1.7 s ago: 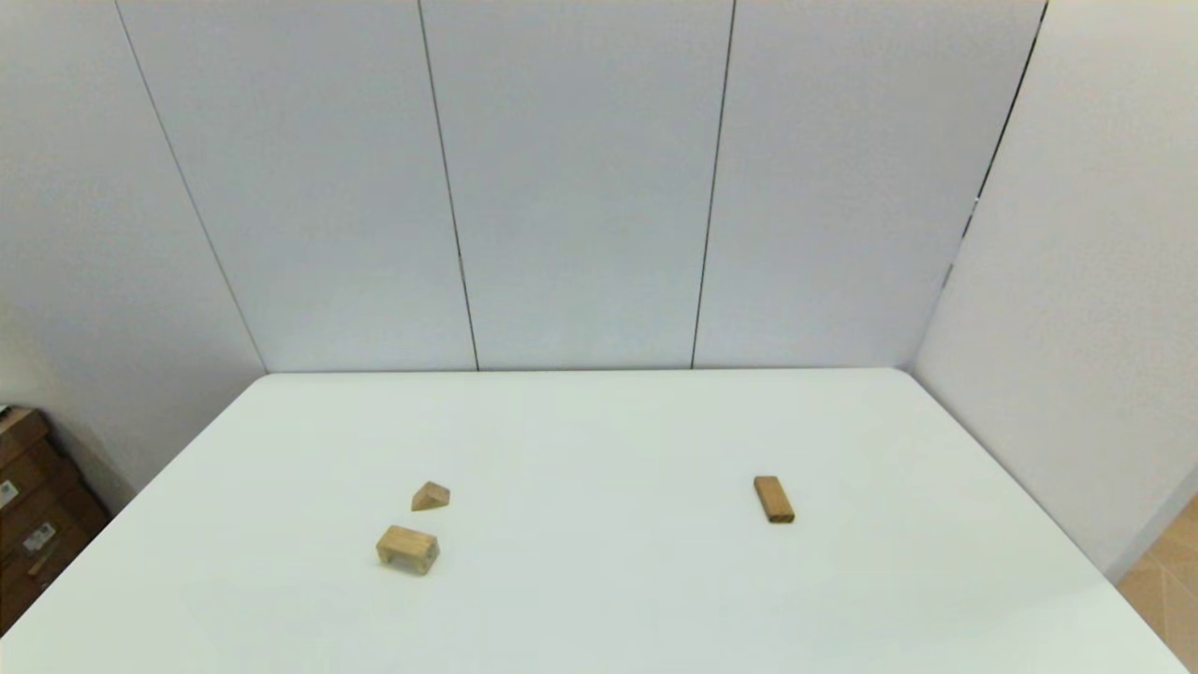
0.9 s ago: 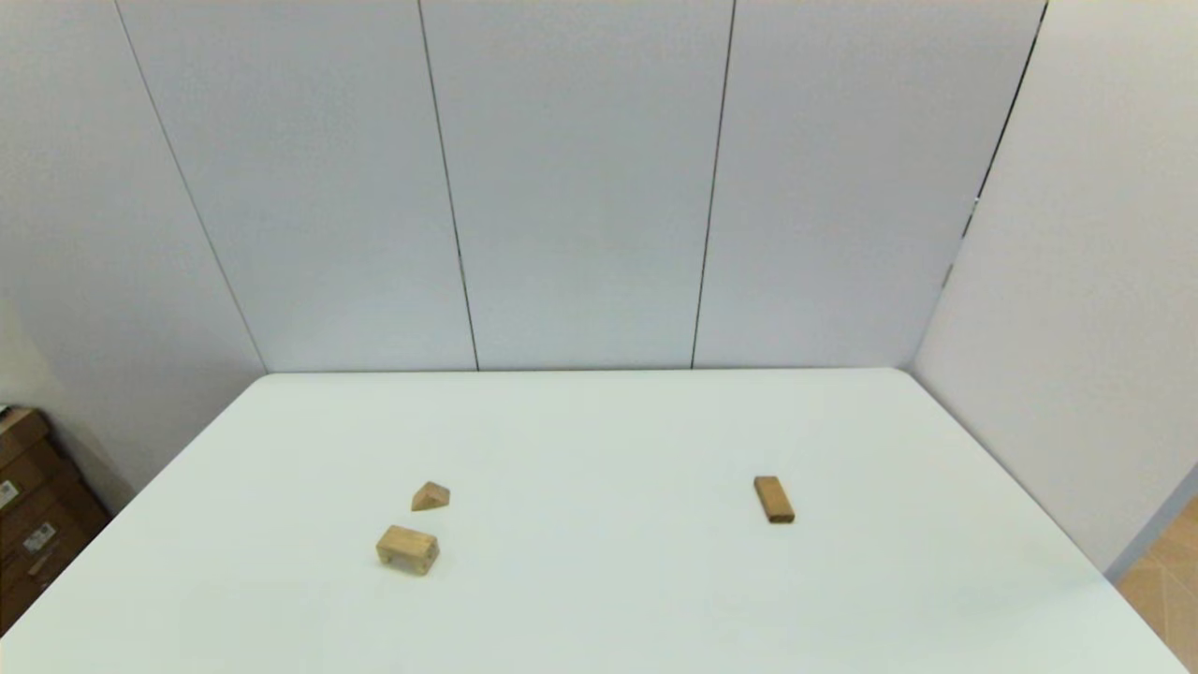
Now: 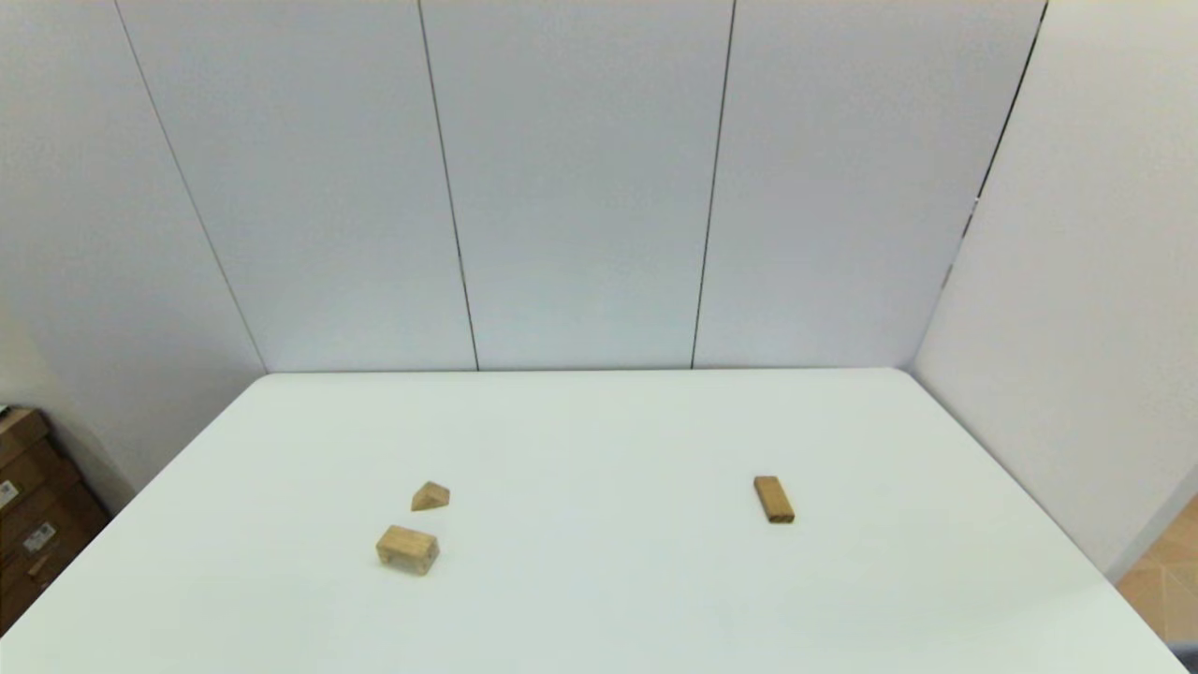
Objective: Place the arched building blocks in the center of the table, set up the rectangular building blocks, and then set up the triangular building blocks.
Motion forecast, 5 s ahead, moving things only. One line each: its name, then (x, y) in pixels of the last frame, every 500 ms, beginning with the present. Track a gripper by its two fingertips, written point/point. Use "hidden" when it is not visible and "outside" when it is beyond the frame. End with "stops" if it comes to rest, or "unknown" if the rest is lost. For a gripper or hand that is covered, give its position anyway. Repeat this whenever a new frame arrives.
robot's left gripper: outside outside outside/(127, 603) (118, 523)/(223, 551) (178, 560)/(283, 562) (255, 551)/(360, 534) (272, 524)/(357, 540) (299, 470)/(300, 546) (376, 468)/(351, 542) (397, 496)/(372, 567) (411, 508)/(388, 576)

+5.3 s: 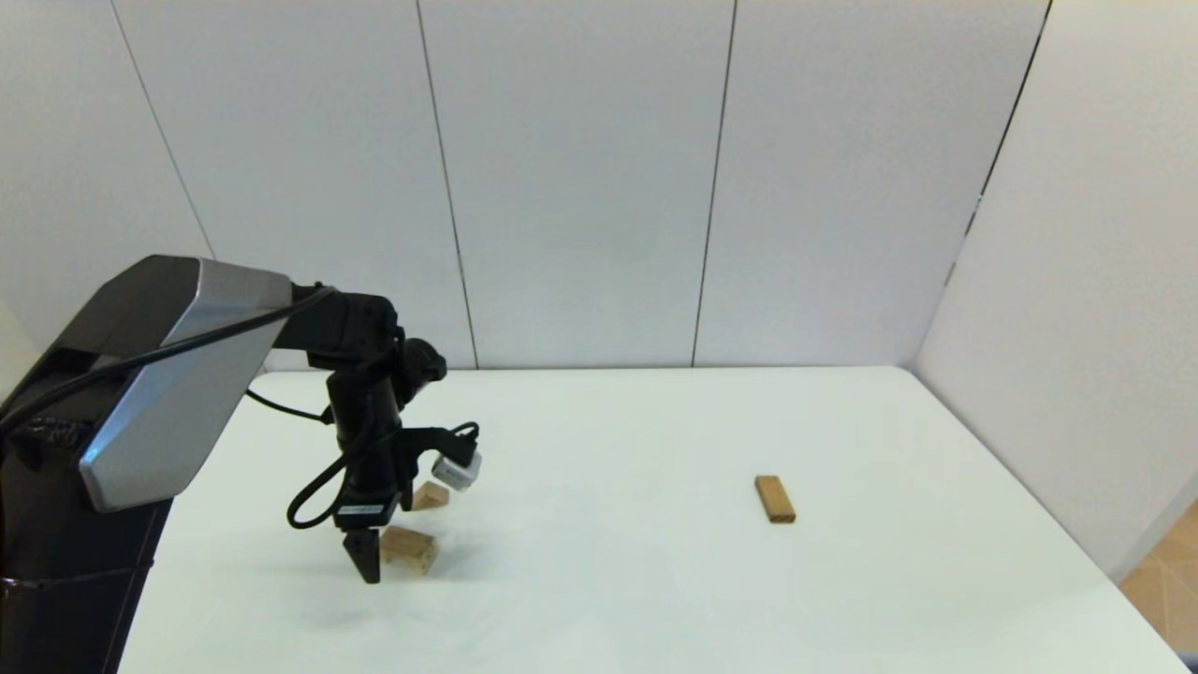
arched wooden block: (406, 550) (406, 550) (406, 550) (406, 550) (406, 550) (406, 550) (408, 544) (435, 525) (477, 501) (533, 501) (567, 514)
robot's left gripper: (402, 509)/(375, 576) (410, 512)/(379, 578) (417, 514)/(377, 580) (431, 509)/(395, 574) (431, 512)/(394, 578) (429, 516)/(396, 577) (419, 536)/(409, 554) (431, 517)/(424, 534) (483, 493)/(481, 512) (542, 488)/(543, 508) (570, 507)/(573, 528)

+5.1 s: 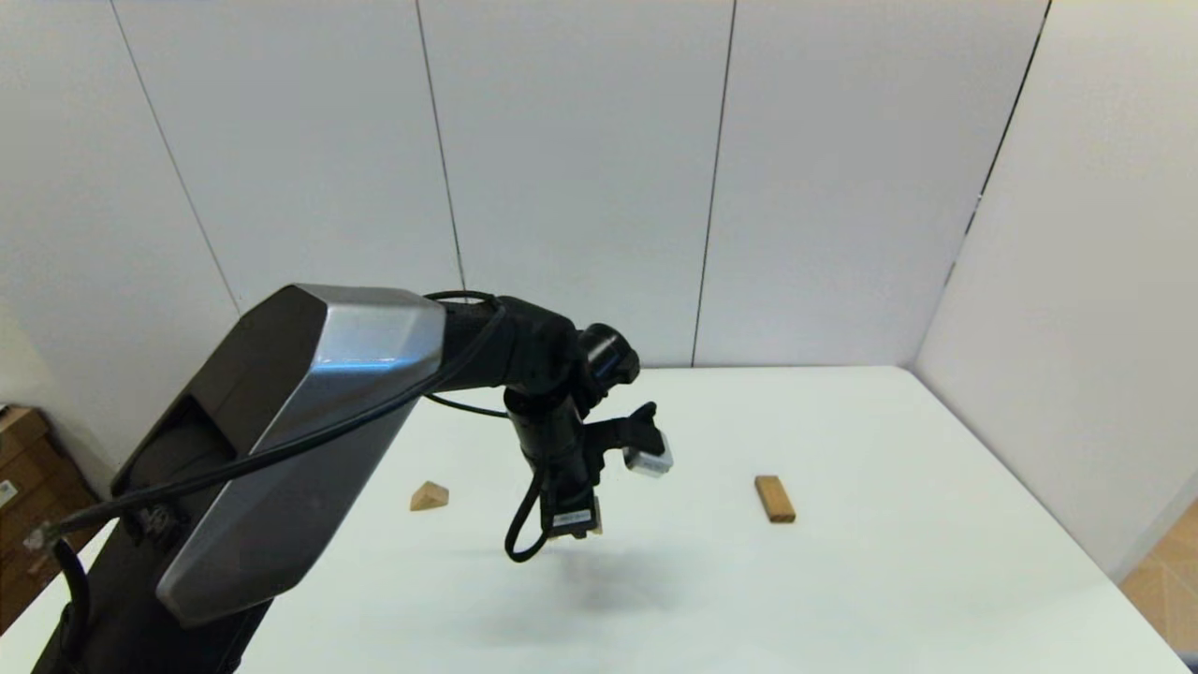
arched wooden block: (575, 519) (595, 538) (595, 546) (592, 557) (598, 565) (596, 574) stops
robot's left gripper: (579, 509)/(582, 529) (600, 527)/(603, 548) (599, 536)/(601, 557) (600, 547)/(601, 568) (604, 555)/(605, 577) (601, 561)/(601, 583) (601, 568)/(601, 589) (600, 567)/(601, 589) (602, 555)/(602, 608) (590, 514)/(598, 585) (510, 395)/(539, 469)

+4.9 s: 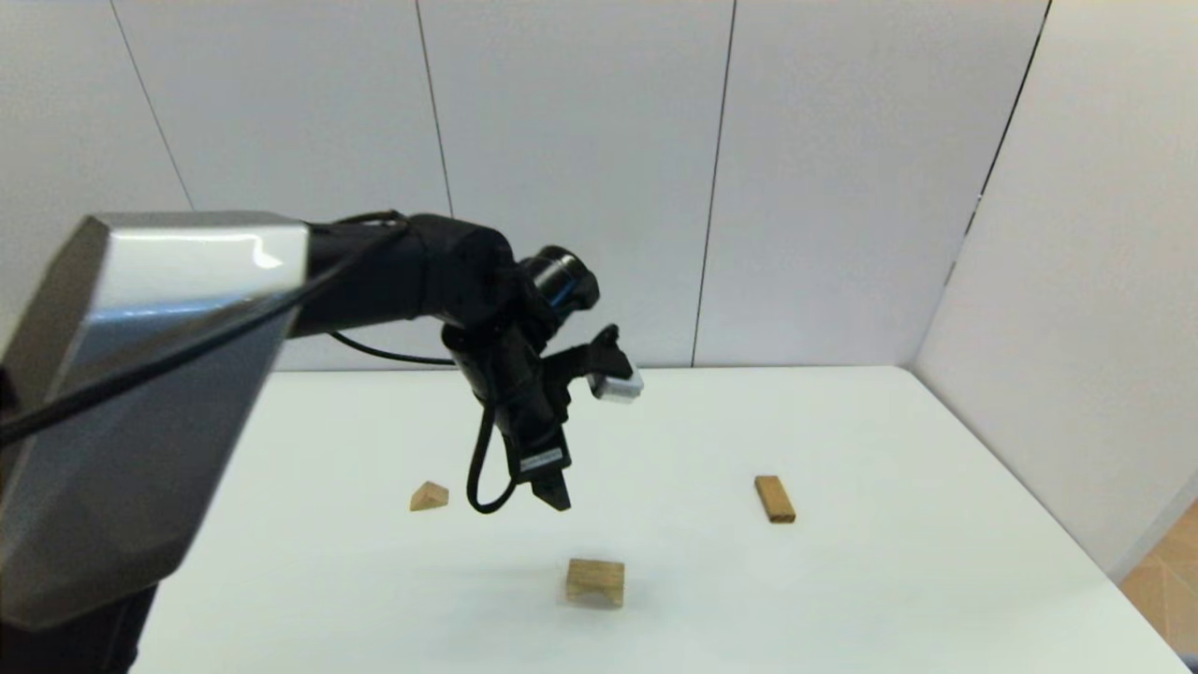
robot's left gripper: (544, 428)/(563, 501) (348, 310)/(414, 379) (45, 286)/(173, 353) outside outside outside outside outside outside outside outside

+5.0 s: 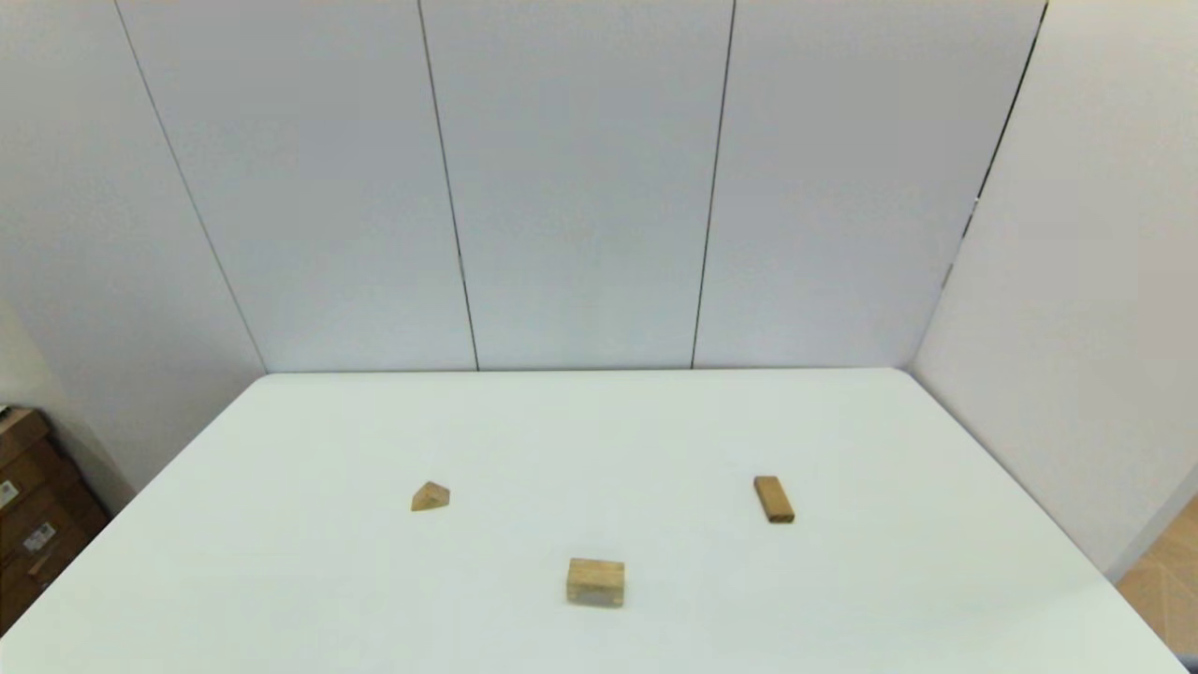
robot's right gripper: outside outside outside outside outside outside (1072, 434)/outside (918, 470)/(1009, 451) (824, 494)/(898, 470) (762, 505)/(840, 493) (741, 490)/(815, 485)

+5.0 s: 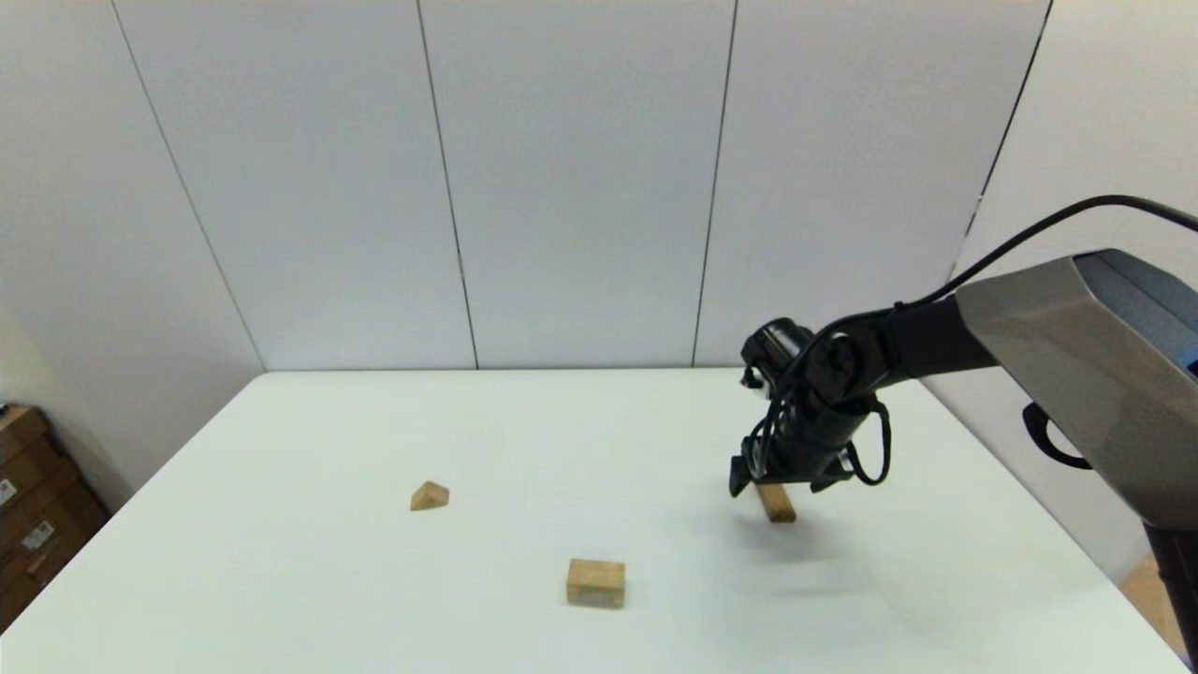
rectangular wooden block: (775, 500) (775, 500) (775, 500) (781, 486) (788, 472) (792, 460) (773, 476) (753, 493) (727, 511) (664, 536) (630, 573)
robot's right gripper: (741, 490)/(815, 485) (742, 495)/(814, 491) (745, 500)/(816, 494) (758, 498)/(802, 495) (775, 489)/(791, 488) (788, 454)/(804, 450) (805, 430)/(816, 418) (791, 502)/(791, 481) (725, 516)/(723, 493) (662, 538)/(660, 515) (628, 589)/(625, 565)

